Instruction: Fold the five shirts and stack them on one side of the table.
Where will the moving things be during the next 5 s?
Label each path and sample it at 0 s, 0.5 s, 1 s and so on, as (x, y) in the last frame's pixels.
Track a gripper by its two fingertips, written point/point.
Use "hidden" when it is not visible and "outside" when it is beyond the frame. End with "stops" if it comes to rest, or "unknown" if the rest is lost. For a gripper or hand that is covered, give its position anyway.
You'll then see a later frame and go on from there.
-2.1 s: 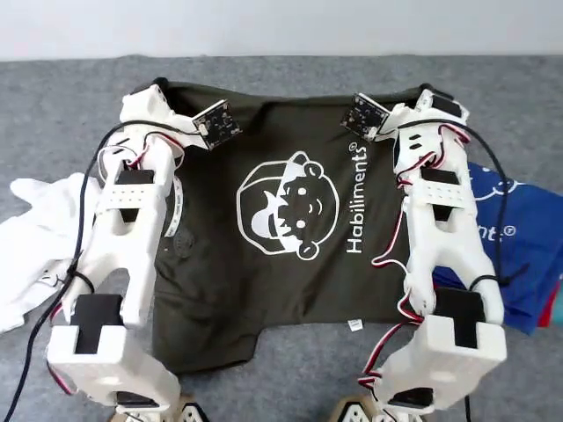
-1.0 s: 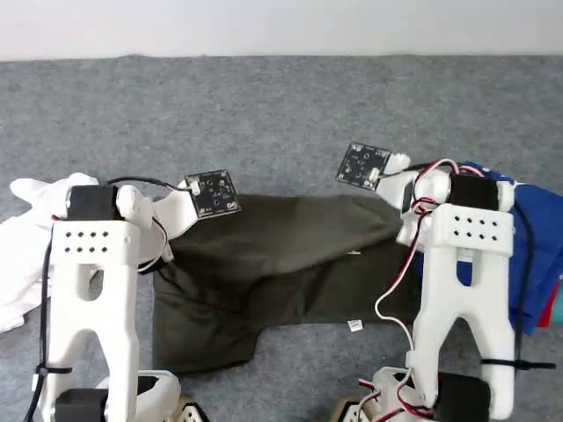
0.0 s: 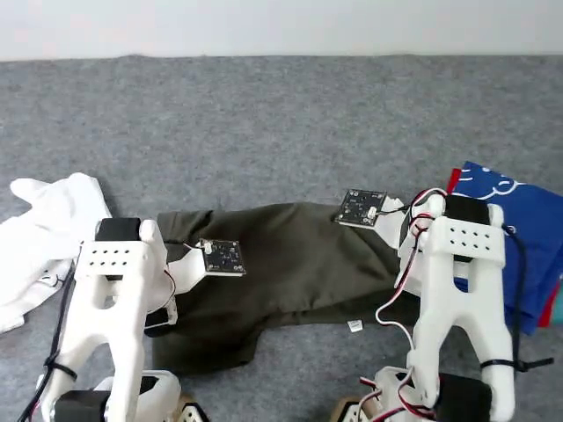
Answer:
left gripper: (157, 307)/(151, 316) (144, 292)/(140, 306) (131, 277)/(129, 296) (137, 257)/(129, 274) (164, 238)/(144, 246) (169, 235)/(152, 237) (164, 230)/(149, 231) (158, 225)/(145, 224) stops
right gripper: (421, 285)/(428, 290) (423, 281)/(435, 280) (425, 277)/(442, 269) (409, 267)/(431, 256) (381, 257)/(403, 250) (378, 258)/(395, 253) (382, 249)/(397, 245) (386, 240)/(399, 237) (396, 235)/(406, 233) (400, 229)/(410, 228) (404, 227)/(413, 226)

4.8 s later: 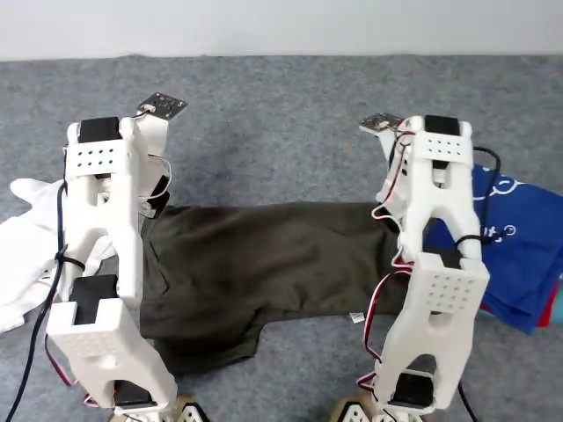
left gripper: (154, 226)/(146, 224) (154, 227)/(146, 225) (144, 213)/(130, 212) (65, 228)/(50, 231) (12, 268)/(2, 276) (9, 270)/(1, 278) (7, 272)/(0, 280) (7, 272)/(0, 280) (13, 267)/(2, 275) stops
right gripper: (400, 232)/(409, 231) (410, 218)/(419, 218) (404, 220)/(414, 219) (343, 247)/(355, 242) (242, 292)/(250, 278) (210, 321)/(216, 303) (192, 334)/(196, 319) (201, 301)/(205, 295) (218, 266)/(223, 260) (231, 250)/(238, 241) (198, 269)/(204, 260)

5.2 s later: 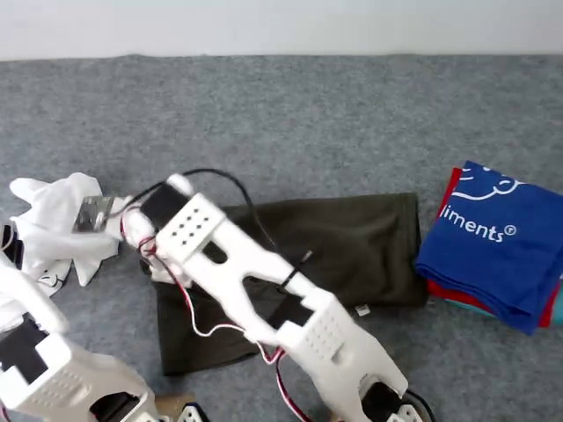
right gripper: (185, 277)/(191, 267) (226, 227)/(232, 219) (207, 257)/(212, 250) (186, 278)/(192, 270) (175, 276)/(180, 268) (193, 253)/(198, 246) (228, 257)/(233, 250) (246, 262)/(252, 255) (229, 276)/(234, 269) (217, 313)/(223, 301) (205, 351)/(211, 333)

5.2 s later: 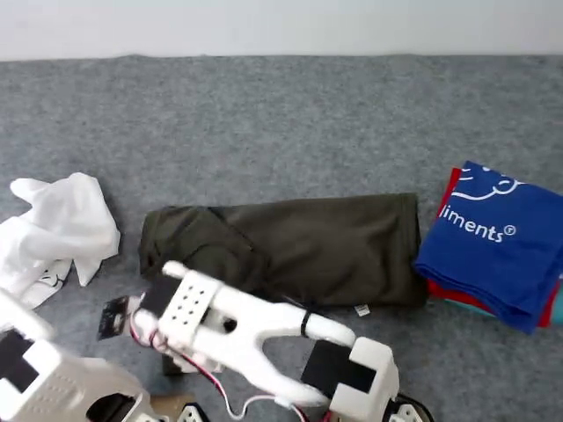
dark olive T-shirt: (275, 267) (275, 267) (276, 267) (279, 262) (283, 254) stops
right gripper: (201, 366)/(207, 346) (195, 365)/(199, 351) (191, 360)/(194, 350) (196, 328)/(199, 322) (213, 277)/(218, 270) (231, 252)/(238, 243) (219, 263)/(226, 253) (210, 266)/(216, 258) (214, 242)/(221, 234) (252, 233)/(262, 225) (340, 215)/(354, 210)

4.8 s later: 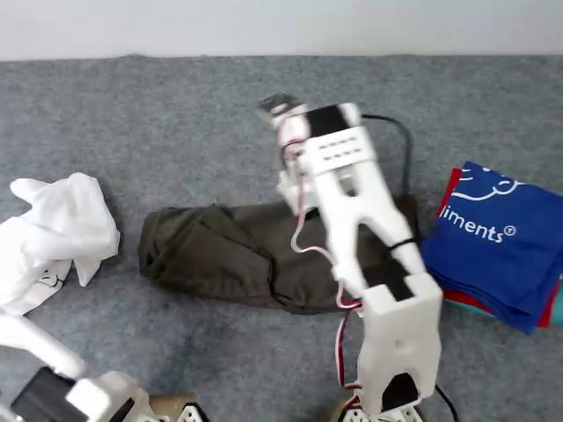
dark olive T-shirt: (284, 252) (284, 252) (284, 252) (284, 253) (283, 255) (264, 255) (235, 253) (221, 250) (216, 249) stops
left gripper: outside (19, 304)/(7, 310) (37, 303)/(22, 308) (37, 303)/(22, 308) (37, 303)/(22, 308) (37, 303)/(22, 308) (37, 303)/(22, 307) (41, 299)/(26, 303) (50, 293)/(34, 297) (49, 293)/(33, 297) (21, 320)/(8, 326)
right gripper: (308, 219)/(320, 213) (376, 216)/(394, 213) (394, 237)/(416, 237) (397, 249)/(410, 250) (393, 250)/(401, 249) (324, 251)/(331, 247) (244, 247)/(250, 242) (205, 239)/(211, 230) (182, 236)/(192, 222) (207, 222)/(219, 206) (196, 258)/(205, 246)

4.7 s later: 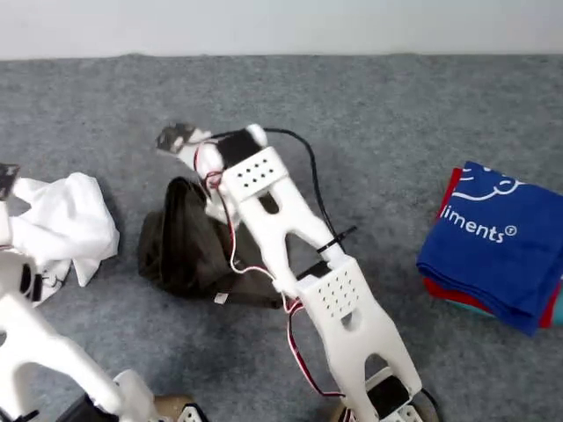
dark olive T-shirt: (216, 246) (217, 248) (218, 248) (219, 249) (219, 249) (219, 249) (218, 249) (214, 249) (207, 249) (202, 250) (201, 250)
left gripper: (32, 306)/(17, 310) (14, 330)/(2, 336) (63, 311)/(46, 317) (111, 293)/(90, 298) (152, 280)/(127, 283) (163, 287)/(140, 290) (165, 292)/(149, 294) (156, 292)/(148, 293) (146, 287)/(135, 289) (129, 274)/(112, 278) (109, 257)/(91, 262)
right gripper: (233, 229)/(244, 217) (171, 278)/(179, 266) (230, 265)/(239, 255) (289, 251)/(300, 244) (342, 245)/(354, 239) (370, 265)/(381, 262) (387, 278)/(398, 275) (387, 278)/(398, 275) (387, 278)/(398, 275) (356, 279)/(367, 274) (278, 280)/(289, 272)

